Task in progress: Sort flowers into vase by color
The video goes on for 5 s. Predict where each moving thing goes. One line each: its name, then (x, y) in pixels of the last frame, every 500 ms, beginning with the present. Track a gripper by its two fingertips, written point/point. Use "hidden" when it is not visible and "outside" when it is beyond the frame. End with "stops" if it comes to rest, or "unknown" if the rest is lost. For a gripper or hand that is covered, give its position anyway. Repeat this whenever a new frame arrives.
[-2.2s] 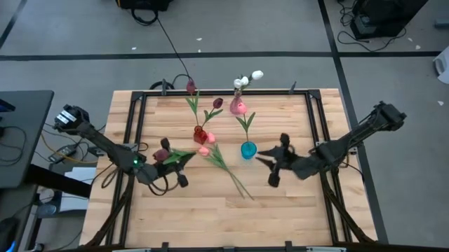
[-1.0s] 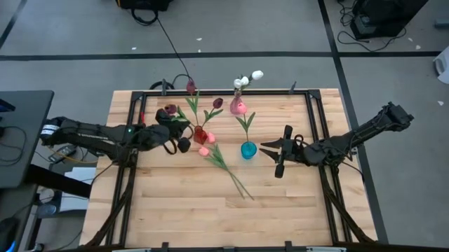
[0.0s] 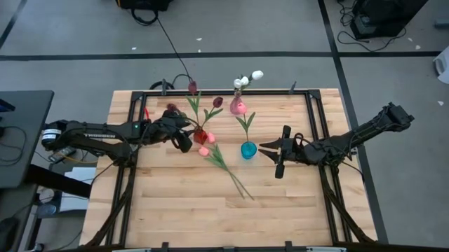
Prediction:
pink tulip: (222, 167) (222, 167) (222, 167) (222, 167) (222, 167) (222, 167) (222, 167) (222, 167) (221, 167) (225, 158) (234, 148)
robot's left gripper: (191, 124)/(195, 130) (187, 128)/(191, 135) (189, 145)/(190, 153) (196, 160)/(195, 169) (199, 160)/(199, 169) stops
robot's right gripper: (259, 150)/(260, 145) (259, 149)/(260, 145) (257, 152)/(258, 148) (241, 171)/(241, 166) (224, 177)/(225, 173) (224, 169)/(225, 165) (223, 172)/(226, 166) (225, 173)/(228, 166) (227, 170)/(227, 169) (228, 166)/(228, 166) (244, 153)/(244, 152)

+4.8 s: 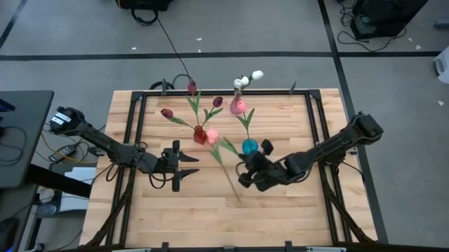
pink tulip: (230, 149) (240, 146) (246, 123) (233, 124) (230, 130) (232, 136) stops
robot's right gripper: (239, 156)/(239, 156) (244, 151)/(244, 150) (248, 128)/(248, 127) (236, 128)/(236, 127) (236, 133)/(236, 132) (242, 140)/(244, 136) (248, 150)/(251, 145) (230, 173)/(232, 167) (219, 187)/(222, 175) (217, 172)/(222, 163) (220, 171)/(222, 168)

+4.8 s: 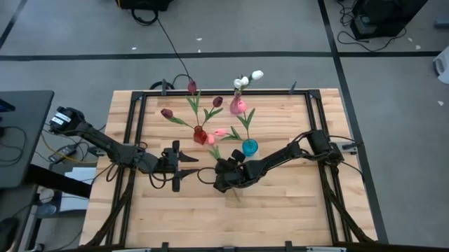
pink tulip: (221, 162) (224, 169) (231, 168) (239, 162) (238, 146) (237, 131) (235, 128) (240, 133) (242, 136) stops
robot's left gripper: (199, 161)/(199, 169) (199, 161)/(199, 170) (199, 161)/(199, 170) (199, 161)/(199, 170) (199, 161)/(199, 170) (199, 161)/(199, 170) (199, 161)/(199, 170) (199, 161)/(199, 170) (199, 161)/(199, 170) (197, 159)/(197, 168) (184, 151)/(186, 159)
robot's right gripper: (219, 170)/(223, 164) (223, 174)/(224, 173) (235, 168)/(235, 168) (245, 165)/(245, 165) (253, 149)/(254, 148) (244, 131)/(244, 130) (237, 131)/(237, 131) (245, 138)/(245, 138) (248, 141)/(251, 137) (254, 147)/(257, 139) (267, 141)/(269, 134)

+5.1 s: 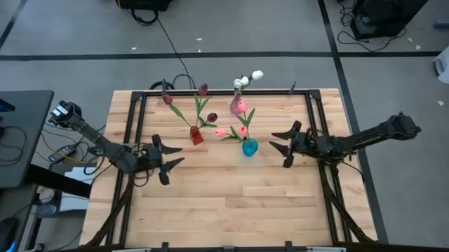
robot's left gripper: (183, 150)/(185, 158) (172, 150)/(172, 158) (166, 146)/(167, 154) (160, 143)/(161, 148) (160, 142)/(161, 146) (162, 148)/(162, 152) (163, 158)/(163, 158) (167, 156)/(167, 157) stops
robot's right gripper: (269, 142)/(271, 134) (278, 141)/(279, 132) (287, 135)/(288, 127) (291, 134)/(292, 125) (291, 127)/(294, 119) stops

